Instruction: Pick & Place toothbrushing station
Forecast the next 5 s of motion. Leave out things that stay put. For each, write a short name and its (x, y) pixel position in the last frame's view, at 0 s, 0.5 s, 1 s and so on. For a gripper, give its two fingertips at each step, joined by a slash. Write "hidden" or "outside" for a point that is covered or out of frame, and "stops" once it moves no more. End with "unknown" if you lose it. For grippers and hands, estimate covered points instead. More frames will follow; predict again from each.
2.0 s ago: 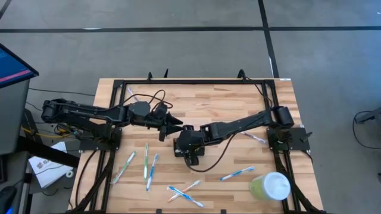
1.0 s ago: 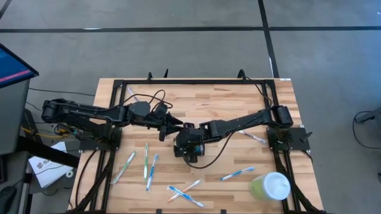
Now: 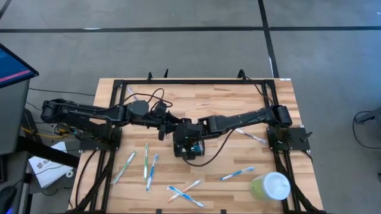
wrapped pink toothbrush: hidden (182, 127) (183, 124) (191, 128) (198, 132) (200, 134) (199, 135) (198, 136) (198, 139) stops
robot's left gripper: (183, 122)/(184, 127) (182, 115)/(183, 119) (182, 116)/(183, 119) (182, 116)/(183, 119) (182, 132)/(182, 135) stops
robot's right gripper: (177, 143)/(177, 142) (177, 136)/(177, 135) (178, 120)/(178, 120) (182, 126)/(182, 125) (199, 127)/(199, 127) (200, 129)/(200, 129) (200, 131)/(200, 131) (196, 136)/(196, 136) (197, 134)/(197, 133) (195, 138)/(195, 137) (194, 138)/(195, 137)

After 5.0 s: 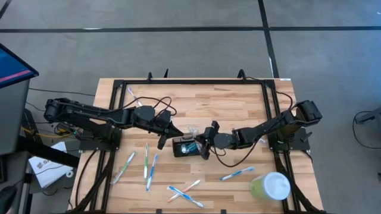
robot's left gripper: (183, 135)/(183, 135) (184, 131)/(184, 134) (184, 128)/(184, 131) (181, 126)/(181, 128) (164, 119)/(164, 121) (161, 113)/(162, 118) (165, 114)/(166, 120) (161, 117)/(163, 123) (161, 118)/(163, 124) (163, 120)/(163, 121) (163, 117)/(164, 117)
robot's right gripper: (194, 138)/(195, 137) (195, 140)/(198, 133) (204, 131)/(207, 124) (207, 122)/(210, 117) (203, 106)/(207, 103) (204, 96)/(208, 93) stops

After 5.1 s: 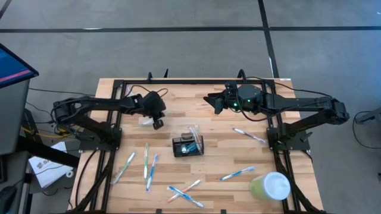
wrapped green toothbrush: (155, 119) (159, 114) (164, 109) (167, 108) (169, 107) (169, 100) stops
robot's left gripper: (164, 115)/(164, 115) (166, 109)/(166, 109) (169, 104)/(169, 104) (172, 105)/(172, 105) (172, 101)/(172, 101) (171, 93)/(171, 94) (172, 93)/(171, 93) (172, 94)/(172, 94) (172, 94)/(172, 94) (174, 96)/(174, 96) (174, 97)/(174, 97)
robot's right gripper: (204, 98)/(208, 95) (204, 97)/(207, 94) (203, 95)/(206, 92) (203, 93)/(207, 91) (196, 95)/(199, 92) (175, 100)/(180, 96) (168, 102)/(173, 97) (168, 100)/(173, 95) stops

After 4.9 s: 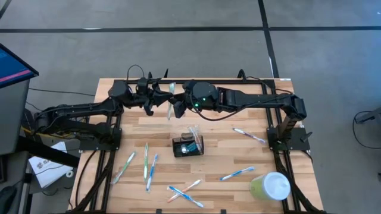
wrapped green toothbrush: (171, 101) (171, 103) (172, 104) (173, 104) (176, 102) (183, 113) (194, 134) (196, 139) stops
robot's left gripper: (174, 96)/(174, 96) (174, 98)/(174, 98) (175, 98)/(174, 100) (174, 96)/(172, 102) (169, 92)/(168, 97) (170, 103)/(170, 106) (172, 112)/(172, 112) (172, 117)/(172, 117) stops
robot's right gripper: (169, 99)/(173, 96) (170, 100)/(170, 99) (171, 102)/(171, 102) (171, 102)/(172, 102) (173, 98)/(174, 98) (182, 112)/(182, 111) (193, 132)/(193, 132) (195, 139)/(195, 139) (199, 139)/(199, 138) stops

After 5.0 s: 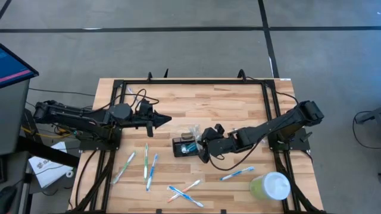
robot's right gripper: (198, 141)/(198, 140) (198, 139)/(199, 139) (199, 141)/(200, 140) (198, 142)/(199, 142) (198, 144)/(201, 140) (199, 146)/(205, 139) (200, 147)/(206, 140) (214, 142)/(220, 134) (235, 137)/(240, 128) (244, 134)/(247, 130) (248, 134)/(250, 131)

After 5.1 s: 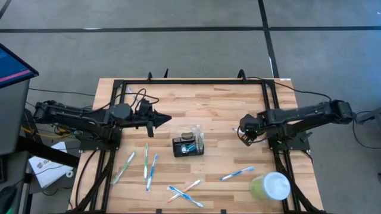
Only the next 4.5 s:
wrapped purple toothbrush: (249, 136) (249, 136) (249, 136) (249, 136) (250, 134) (244, 132) (228, 111) (211, 96) (197, 100) (193, 95)
robot's left gripper: (172, 117)/(172, 117) (172, 117)/(172, 117) (172, 117)/(172, 117) (172, 117)/(172, 117) (172, 117)/(172, 117) (172, 117)/(172, 117) (171, 113)/(171, 113) (189, 115)/(189, 116) (186, 93)/(187, 99) (183, 87)/(184, 95)
robot's right gripper: (248, 135)/(251, 131) (251, 136)/(254, 134) (253, 137)/(257, 135) (255, 140)/(258, 138) (255, 140)/(255, 140) (249, 139)/(249, 139) (231, 119)/(231, 119) (213, 108)/(213, 108) (202, 112)/(202, 112) (197, 105)/(197, 105)

